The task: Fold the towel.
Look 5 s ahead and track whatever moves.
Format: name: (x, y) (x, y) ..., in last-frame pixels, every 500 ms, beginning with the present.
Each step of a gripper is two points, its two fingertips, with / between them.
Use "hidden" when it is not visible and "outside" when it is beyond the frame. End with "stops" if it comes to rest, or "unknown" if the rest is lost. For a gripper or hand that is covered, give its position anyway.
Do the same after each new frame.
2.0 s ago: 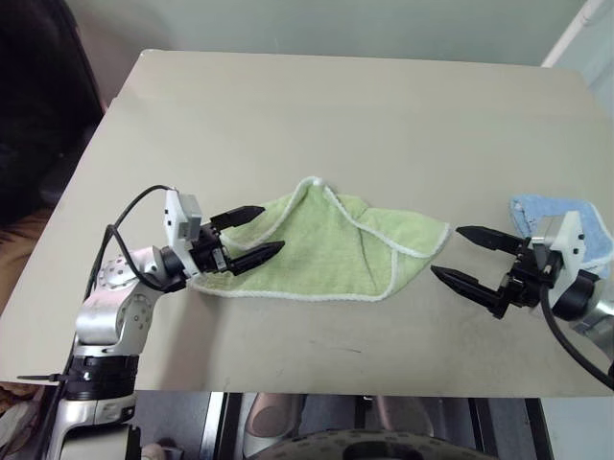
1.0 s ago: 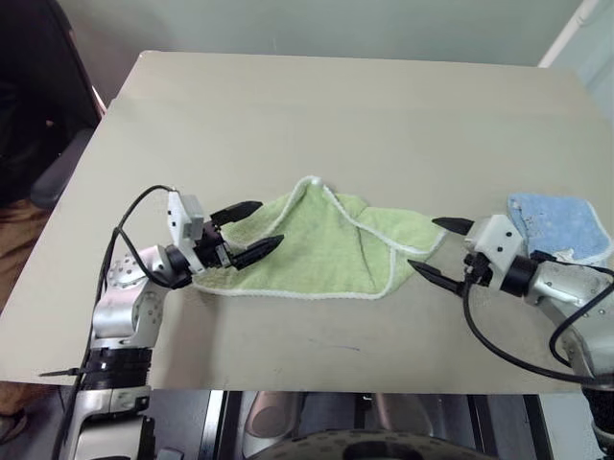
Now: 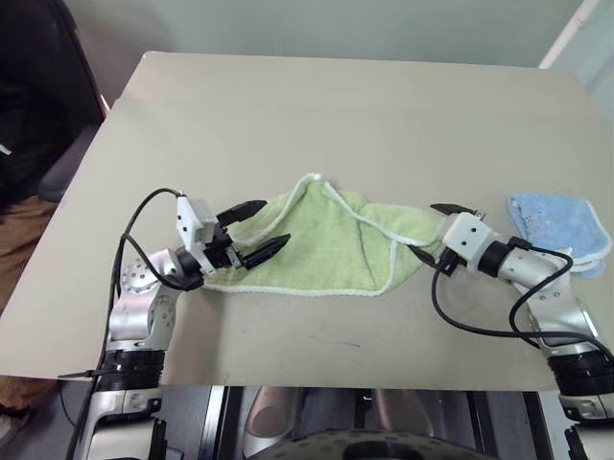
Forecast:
green towel: (321, 244) (321, 244) (321, 241) (324, 241) (338, 225) (340, 219) (340, 218) (333, 195) (345, 129) (357, 63) (370, 131)
left gripper: (268, 202)/(292, 234) (271, 204)/(294, 238) (271, 202)/(295, 236) (257, 196)/(283, 228) (243, 204)/(268, 238) (248, 216)/(270, 251) (251, 218)/(255, 223) (211, 140)/(220, 141) (196, 55)/(202, 54) (190, 0)/(199, 0) (219, 86)/(228, 91)
right gripper: (430, 205)/(406, 243) (430, 202)/(406, 241) (412, 214)/(408, 227) (419, 204)/(416, 212) (439, 129)/(436, 140) (443, 112)/(438, 123) (442, 110)/(437, 121) (474, 96)/(467, 105) (501, 66)/(493, 75) (531, 7)/(522, 15) (534, 116)/(527, 125)

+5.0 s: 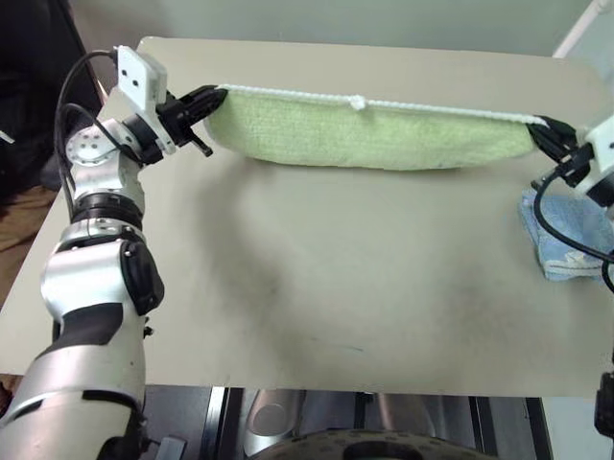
green towel: (370, 131) (355, 190) (345, 236) (343, 253) (342, 247) (351, 235) stops
left gripper: (219, 86)/(228, 91) (204, 167)/(213, 173) (192, 232)/(201, 238) (189, 242)/(198, 249) (196, 214)/(205, 219) (223, 178)/(230, 183) (234, 178)/(242, 184) (231, 146)/(252, 168) (261, 136)/(283, 165) (329, 190)/(340, 225) (346, 200)/(358, 237)
right gripper: (534, 116)/(527, 125) (510, 206)/(503, 214) (499, 274)/(491, 281) (502, 298)/(494, 304) (499, 266)/(490, 273) (487, 227)/(480, 233) (487, 218)/(476, 229) (506, 203)/(474, 228) (503, 222)/(481, 227) (463, 283)/(465, 263) (461, 286)/(462, 259)

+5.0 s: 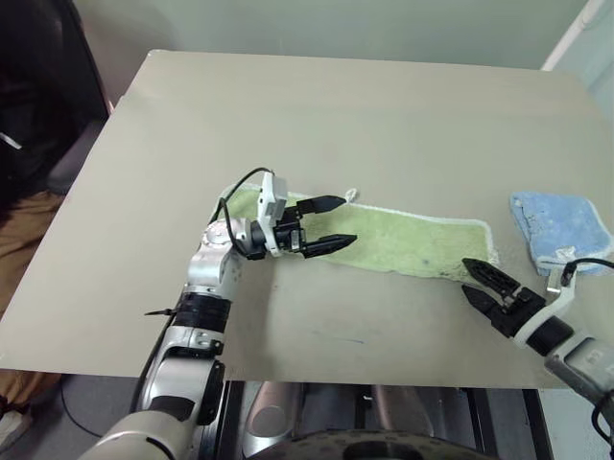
green towel: (356, 235) (359, 237) (364, 240) (400, 247) (398, 244) (374, 244) (366, 244) (359, 243) (356, 243) stops
left gripper: (346, 200)/(358, 237) (346, 197)/(358, 233) (345, 193)/(357, 228) (346, 188)/(359, 224) (346, 184)/(360, 220) (346, 181)/(360, 217) (343, 183)/(357, 218) (342, 183)/(356, 218) (366, 205)/(372, 213) (382, 223)/(387, 227) (389, 238)/(394, 242)
right gripper: (461, 286)/(462, 259) (475, 285)/(473, 263) (492, 289)/(487, 274) (544, 284)/(539, 274) (510, 241)/(505, 234) (430, 244)/(422, 242) (409, 250)/(396, 255) (402, 247)/(379, 261) (414, 218)/(406, 222) (410, 219)/(405, 222) (409, 225)/(404, 228)

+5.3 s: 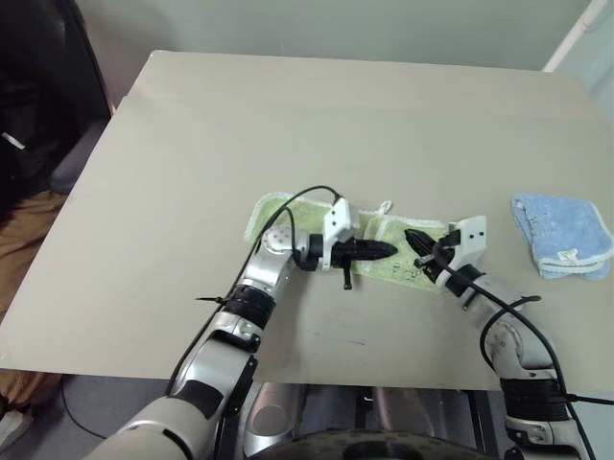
green towel: (350, 243) (350, 243) (350, 243) (350, 243) (350, 243) (350, 243) (353, 243) (380, 245) (398, 248) (402, 250) (406, 250)
left gripper: (393, 247)/(398, 251) (320, 191)/(337, 206) (262, 218)/(280, 211) (242, 240)/(259, 220) (250, 238)/(266, 216) (259, 232)/(268, 220) (266, 223)/(272, 219) (350, 231)/(356, 228) (409, 243)/(416, 242) (432, 249)/(439, 248) (418, 213)/(428, 219)
right gripper: (409, 229)/(404, 231) (413, 203)/(388, 224) (403, 200)/(376, 224) (398, 202)/(371, 225) (400, 205)/(373, 226) (403, 206)/(375, 226) (407, 206)/(378, 226) (448, 194)/(414, 212) (476, 188)/(438, 204) (482, 190)/(443, 205) (465, 193)/(437, 203)

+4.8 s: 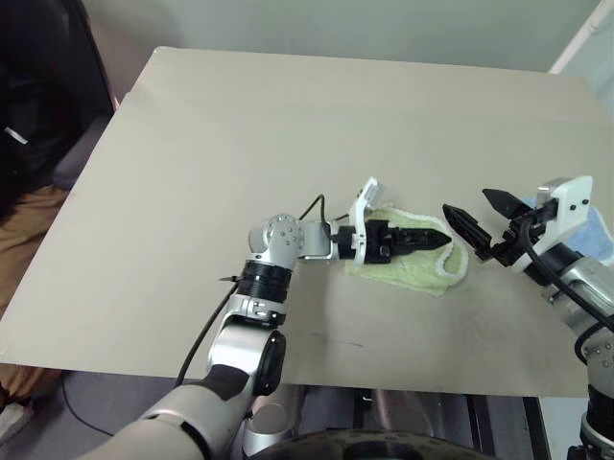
green towel: (406, 250) (406, 250) (406, 250) (406, 250) (406, 250) (406, 250) (406, 250) (417, 254) (438, 262) (455, 269) (463, 273)
left gripper: (444, 241)/(452, 240) (379, 172)/(392, 189) (403, 223)/(408, 225) (396, 255)/(401, 258) (371, 216)/(378, 226) (351, 203)/(362, 212) (350, 241)/(367, 233) (371, 252)/(389, 240) (403, 259)/(421, 248) (423, 263)/(441, 254) (435, 265)/(450, 259)
right gripper: (483, 190)/(443, 204) (438, 197)/(428, 202) (420, 231)/(415, 232) (429, 241)/(424, 243) (441, 223)/(427, 230) (448, 211)/(425, 225) (449, 212)/(417, 232) (452, 222)/(418, 243) (456, 230)/(422, 252) (470, 243)/(437, 266) (508, 265)/(473, 288)

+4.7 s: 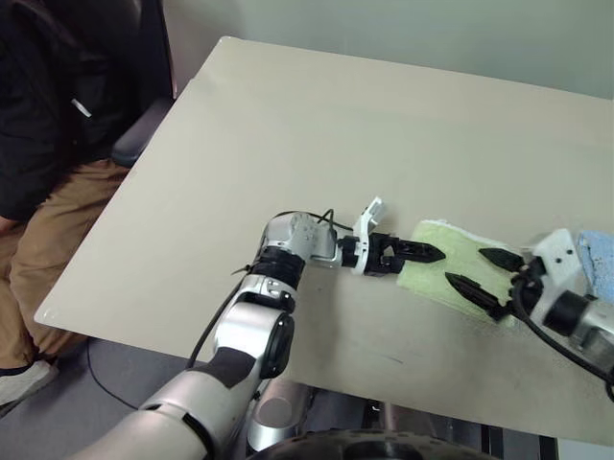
green towel: (460, 271) (465, 274) (468, 274) (469, 271) (423, 222) (322, 149) (231, 111) (168, 99) (164, 134) (170, 165) (178, 169)
left gripper: (429, 264)/(446, 256) (439, 266)/(453, 261) (443, 265)/(453, 262) (440, 262)/(447, 260) (394, 214)/(401, 211) (302, 142)/(307, 137) (222, 104)/(225, 97) (165, 89)/(164, 81) (162, 136)/(160, 129) (173, 178)/(172, 172) (207, 182)/(212, 172)
right gripper: (478, 250)/(445, 273) (528, 275)/(491, 297) (548, 286)/(510, 306) (550, 284)/(510, 303) (536, 278)/(498, 297) (516, 266)/(482, 286) (504, 255)/(473, 277) (495, 248)/(466, 271) stops

